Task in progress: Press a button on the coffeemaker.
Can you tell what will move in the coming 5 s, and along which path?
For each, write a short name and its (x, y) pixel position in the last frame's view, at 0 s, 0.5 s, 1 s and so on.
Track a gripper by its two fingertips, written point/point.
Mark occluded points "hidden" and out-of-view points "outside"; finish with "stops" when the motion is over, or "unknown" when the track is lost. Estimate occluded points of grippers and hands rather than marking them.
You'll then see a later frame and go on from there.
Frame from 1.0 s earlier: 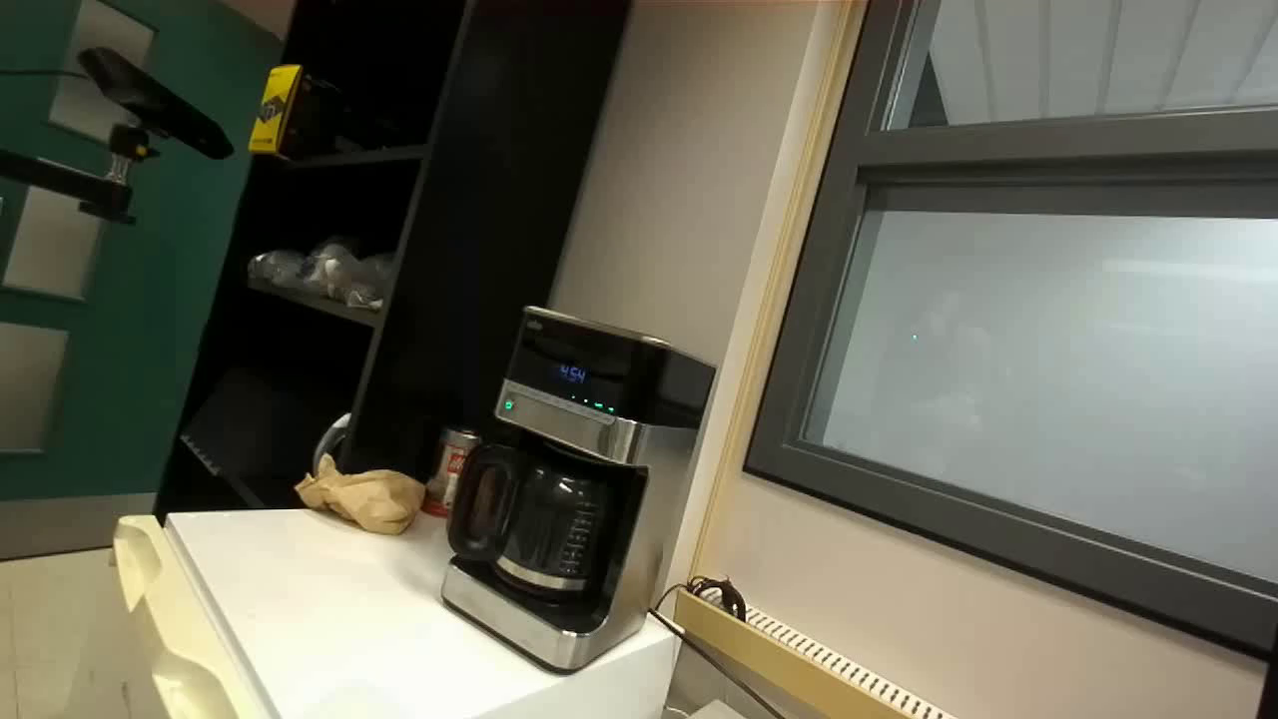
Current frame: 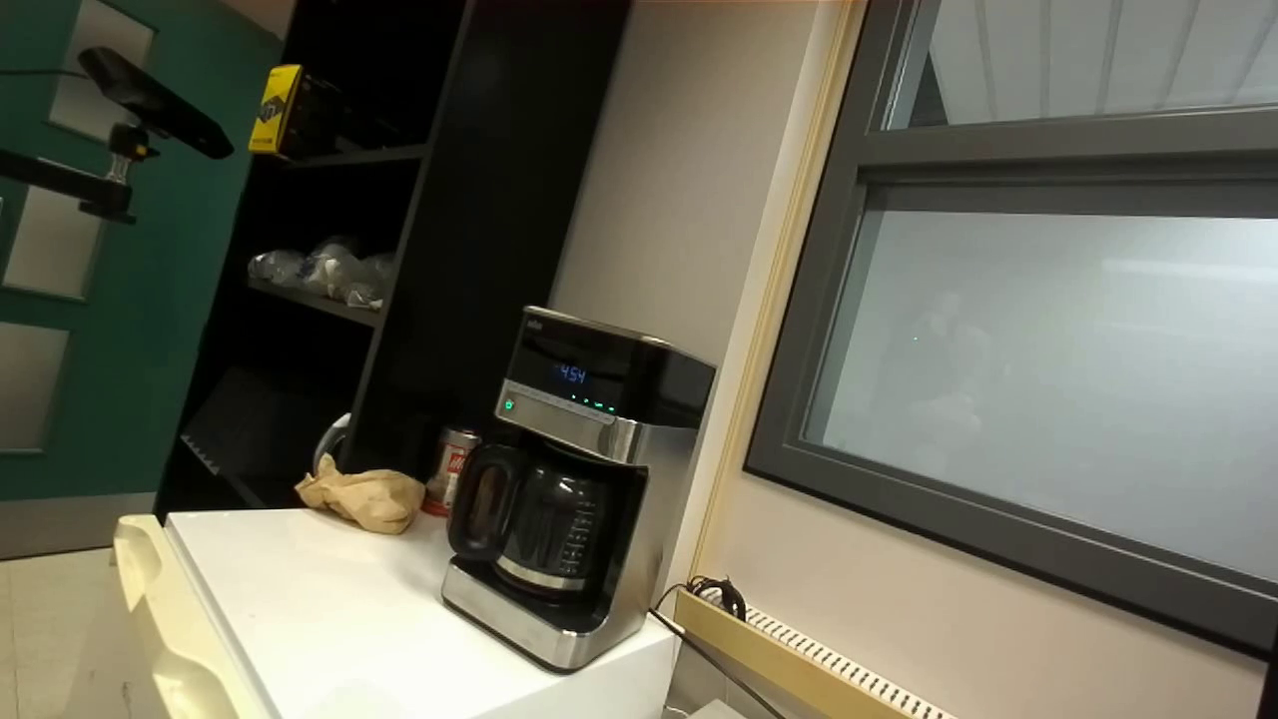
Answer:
robot gripper: outside outside outside outside (460, 258)/(482, 252) (535, 324)/(548, 319) (570, 374)/(580, 370) (590, 406)/(600, 402) (595, 419)/(605, 415) (565, 402)/(576, 398) (535, 385)/(547, 381)

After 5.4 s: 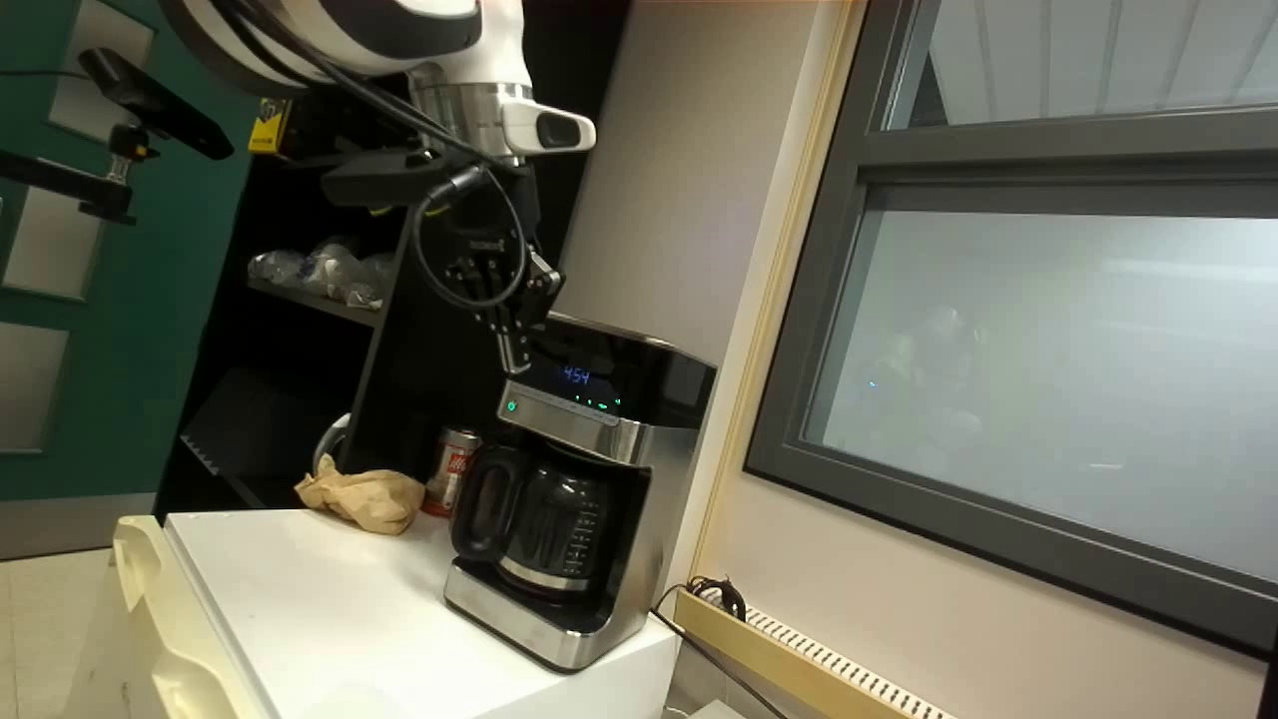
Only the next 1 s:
robot gripper: (511, 372)/(523, 367) (500, 332)/(512, 328) (484, 321)/(495, 315)

